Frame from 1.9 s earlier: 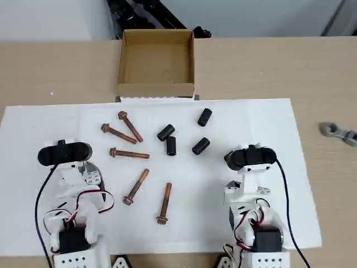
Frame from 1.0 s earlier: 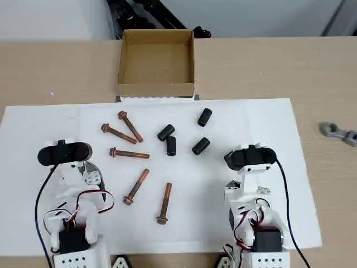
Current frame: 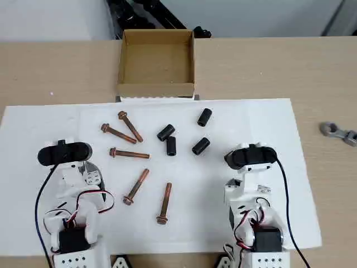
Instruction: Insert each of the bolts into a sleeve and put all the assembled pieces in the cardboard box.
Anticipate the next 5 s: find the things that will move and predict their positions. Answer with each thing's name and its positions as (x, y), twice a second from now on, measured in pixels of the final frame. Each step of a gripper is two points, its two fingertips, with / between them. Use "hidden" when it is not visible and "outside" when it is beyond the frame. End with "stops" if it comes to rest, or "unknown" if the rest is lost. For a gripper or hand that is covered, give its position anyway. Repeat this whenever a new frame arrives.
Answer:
left gripper: (78, 160)/(83, 160) (78, 160)/(83, 160) (78, 160)/(83, 160) (78, 160)/(83, 160) (78, 160)/(83, 160) (78, 160)/(83, 160) (78, 160)/(83, 160) (83, 160)/(88, 160) (83, 158)/(88, 158) (80, 131)/(85, 131) (103, 116)/(117, 113)
right gripper: (240, 162)/(245, 162) (239, 162)/(244, 162) (238, 162)/(243, 162) (238, 162)/(243, 162) (236, 161)/(241, 161) (236, 162)/(241, 162) (242, 162)/(247, 162) (251, 157)/(256, 157) (251, 141)/(256, 141) (242, 136)/(247, 136) (233, 135)/(239, 135)

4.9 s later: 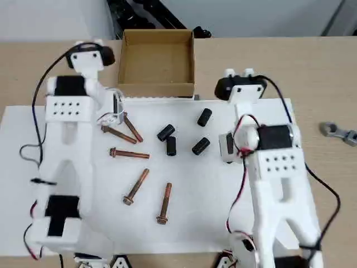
copper-coloured flange bolt: (130, 126) (130, 126) (130, 126) (130, 126) (130, 125) (128, 121) (120, 114) (109, 112) (107, 116) (106, 116) (102, 116)
left gripper: (100, 114)/(113, 112) (112, 124)/(131, 116) (121, 122)/(139, 116) (121, 123)/(136, 117) (122, 123)/(132, 118) (122, 116)/(130, 113) (114, 108)/(123, 106) (103, 106)/(113, 104) (102, 109)/(111, 107) (100, 109)/(109, 107) (96, 109)/(105, 107)
right gripper: (234, 138)/(239, 137) (230, 125)/(236, 125) (229, 125)/(235, 125) (229, 125)/(235, 125) (229, 125)/(235, 125) (227, 123)/(236, 124) (216, 121)/(231, 123) (197, 121)/(217, 124) (190, 121)/(212, 125) (187, 118)/(210, 124) (187, 118)/(210, 123)

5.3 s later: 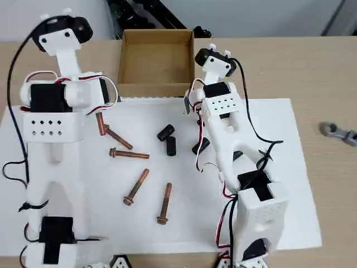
copper-coloured flange bolt: (99, 116) (99, 116) (99, 116) (99, 116) (99, 116) (99, 114) (98, 111) (112, 102) (131, 90) (156, 75) (180, 72)
black cylindrical sleeve: (205, 117) hidden hidden hidden hidden (218, 80) (236, 116) (224, 125) (205, 124) (191, 125) (182, 128)
left gripper: (93, 109)/(103, 107) (93, 109)/(103, 107) (93, 109)/(103, 107) (93, 109)/(103, 107) (93, 109)/(103, 107) (93, 107)/(103, 105) (92, 104)/(102, 102) (107, 92)/(116, 91) (126, 79)/(135, 78) (151, 60)/(161, 60) (177, 54)/(186, 55)
right gripper: (185, 114)/(210, 119) (187, 118)/(211, 123) (189, 118)/(212, 123) (194, 118)/(212, 122) (202, 109)/(215, 112) (210, 90)/(223, 90) (229, 124)/(242, 121) (218, 132)/(231, 128) (198, 130)/(211, 126) (184, 130)/(197, 125) (176, 133)/(189, 127)

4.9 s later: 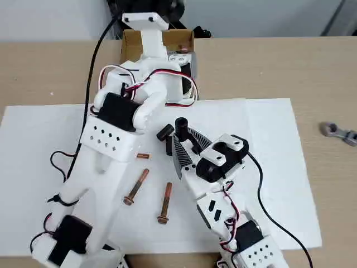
copper-coloured flange bolt: (181, 73) (177, 68) (175, 86) (183, 85) (180, 90) (187, 94) (181, 89) (185, 90) (186, 92) stops
black cylindrical sleeve: (181, 129) (187, 123) stops
left gripper: (177, 55)/(187, 56) (173, 50)/(183, 51) (171, 69)/(181, 70) (178, 68)/(189, 69) (175, 73)/(185, 74) (183, 78)/(193, 79) (176, 71)/(186, 73) (180, 73)/(190, 74) (181, 76)/(192, 77) (181, 82)/(193, 82) (181, 93)/(202, 95)
right gripper: (175, 134)/(188, 128) (180, 128)/(194, 123) stops

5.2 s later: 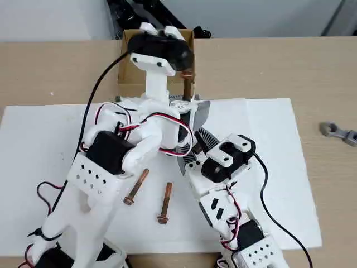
copper-coloured flange bolt: (187, 95) (187, 95) (185, 94) (197, 90) (202, 94) (197, 106) (192, 61) (179, 38) (188, 55) (181, 65) (178, 69)
black cylindrical sleeve: (187, 124) (187, 124) (190, 122) (197, 116) (199, 114) (197, 107) (191, 63) (179, 40) (188, 57) (181, 65) (178, 70)
left gripper: (182, 98)/(208, 102) (178, 93)/(200, 97) (161, 80)/(182, 84) (138, 75)/(159, 78) (132, 74)/(153, 77) (111, 75)/(130, 76) (94, 91)/(112, 90) (82, 101)/(100, 98) (80, 103)/(99, 99) stops
right gripper: (180, 129)/(194, 123) (180, 129)/(194, 123) (182, 127)/(196, 121) (189, 119)/(204, 114) (191, 117)/(206, 112) (188, 110)/(203, 105) (184, 68)/(198, 64) (173, 45)/(185, 42) (182, 60)/(194, 57) (175, 68)/(187, 65) (170, 71)/(184, 67)

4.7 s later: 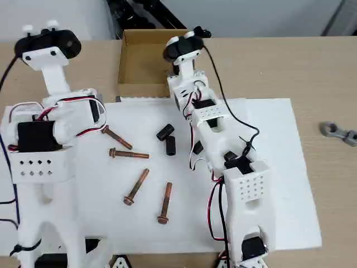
left gripper: (80, 103)/(99, 99) (81, 106)/(100, 102) (90, 132)/(110, 125) (96, 145)/(117, 135) (99, 142)/(120, 129) (102, 143)/(122, 128) (102, 141)/(121, 125) (100, 139)/(117, 123) (100, 138)/(115, 126) (100, 138)/(115, 127) (99, 139)/(117, 128)
right gripper: (172, 71)/(184, 68) (168, 70)/(185, 67) (189, 79)/(206, 79) (206, 89)/(222, 90) (217, 106)/(234, 107) (225, 127)/(241, 127) (228, 145)/(245, 144) (229, 152)/(246, 150) stops

